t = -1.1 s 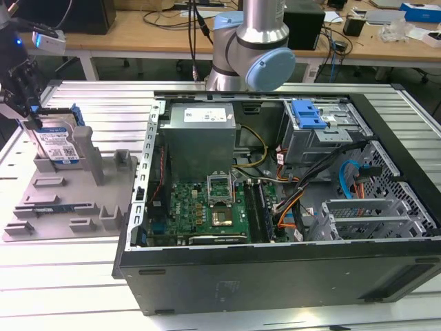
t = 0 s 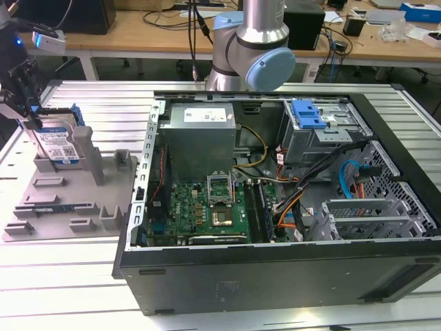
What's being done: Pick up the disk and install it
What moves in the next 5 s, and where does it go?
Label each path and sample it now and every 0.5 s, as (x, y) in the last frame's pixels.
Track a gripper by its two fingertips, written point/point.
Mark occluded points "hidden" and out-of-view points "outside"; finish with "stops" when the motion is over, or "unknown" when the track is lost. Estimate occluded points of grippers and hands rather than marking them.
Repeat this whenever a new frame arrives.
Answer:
hard disk in blue caddy: (59, 140) (57, 136) (54, 132) (52, 128) (50, 124) (46, 115) (41, 104) (36, 92) (28, 74) (18, 49) (16, 46)
gripper: (39, 124)/(34, 133) (38, 122)/(33, 131) (36, 119)/(31, 128) (34, 115)/(28, 124) (29, 107)/(24, 116) (25, 98)/(19, 107) (17, 83)/(11, 92) (11, 71)/(4, 80) (5, 58)/outside outside outside

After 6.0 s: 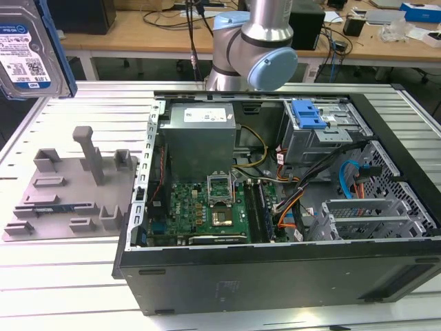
hard disk in blue caddy: (19, 48) (27, 52) (35, 55) (44, 58) (54, 60) (69, 62) (84, 64) (101, 66) (119, 68) (143, 72) (162, 77)
gripper: outside outside (1, 28)/outside (10, 30)/(1, 38) (22, 32)/(14, 40) (37, 33)/(30, 42) (56, 36)/(50, 44) (72, 37)/(66, 46) (91, 39)/(86, 49) (112, 43)/(108, 52) (134, 47)/(131, 56)

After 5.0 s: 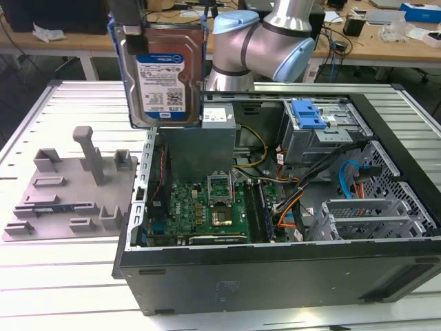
hard disk in blue caddy: (162, 77) (183, 80) (201, 84) (212, 87) (224, 92) (237, 98) (251, 104) (270, 109) (290, 115) (302, 118) (308, 119)
gripper: (134, 47)/(131, 56) (155, 50)/(154, 60) (173, 53)/(173, 64) (188, 57)/(189, 67) (201, 61)/(202, 72) (213, 66)/(215, 78) (225, 71)/(227, 84) (241, 75)/(244, 88) (264, 80)/(269, 94) (283, 85)/(290, 99) (285, 85)/(291, 99)

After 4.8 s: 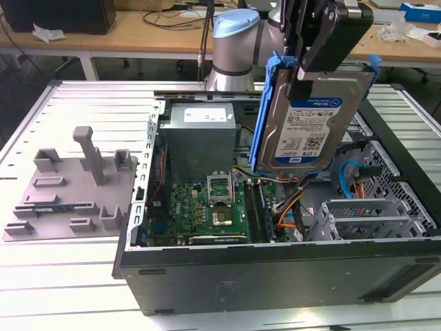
hard disk in blue caddy: (308, 119) (308, 119) (309, 119) (309, 119) (309, 119) (309, 119) (309, 119) (311, 121) (314, 123) (319, 124) (324, 125)
gripper: (284, 85)/(291, 99) (285, 85)/(291, 99) (285, 85)/(292, 99) (285, 85)/(292, 99) (285, 85)/(292, 99) (285, 85)/(292, 100) (286, 86)/(292, 100) (287, 87)/(293, 102) (288, 88)/(294, 103) (289, 89)/(295, 104) (300, 90)/(307, 105)

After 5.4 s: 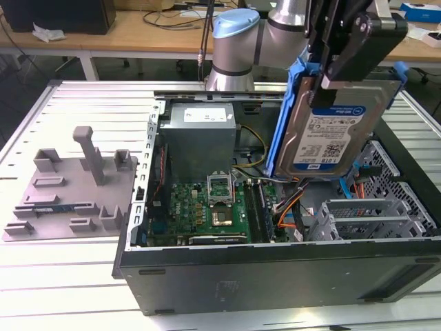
hard disk in blue caddy: (328, 126) (335, 129) (348, 132) (363, 136) (382, 140) (398, 143) (405, 145) (407, 146) stops
gripper: (306, 91)/(313, 106) (315, 93)/(322, 109) (326, 96)/(334, 112) (346, 101)/(355, 117) (364, 104)/(375, 121) (383, 106)/(396, 123) (391, 108)/(404, 125) (392, 110)/(405, 127) stops

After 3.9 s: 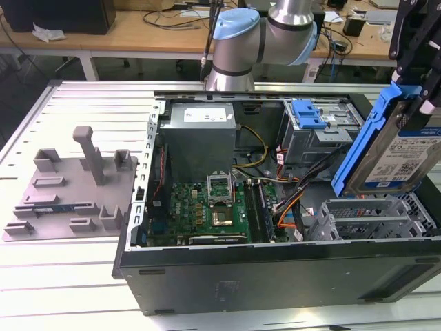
hard disk in blue caddy: (407, 146) (407, 147) (407, 148) (408, 148) (408, 149) (407, 150) (407, 151) (407, 152) (407, 154) stops
gripper: (391, 110)/(405, 127) (391, 111)/(405, 128) (391, 111)/(405, 128) (393, 112)/(407, 129) (393, 113)/(407, 131) (393, 115)/(406, 132) (392, 116)/(405, 133) (392, 117)/(405, 134) (391, 119)/(405, 136) stops

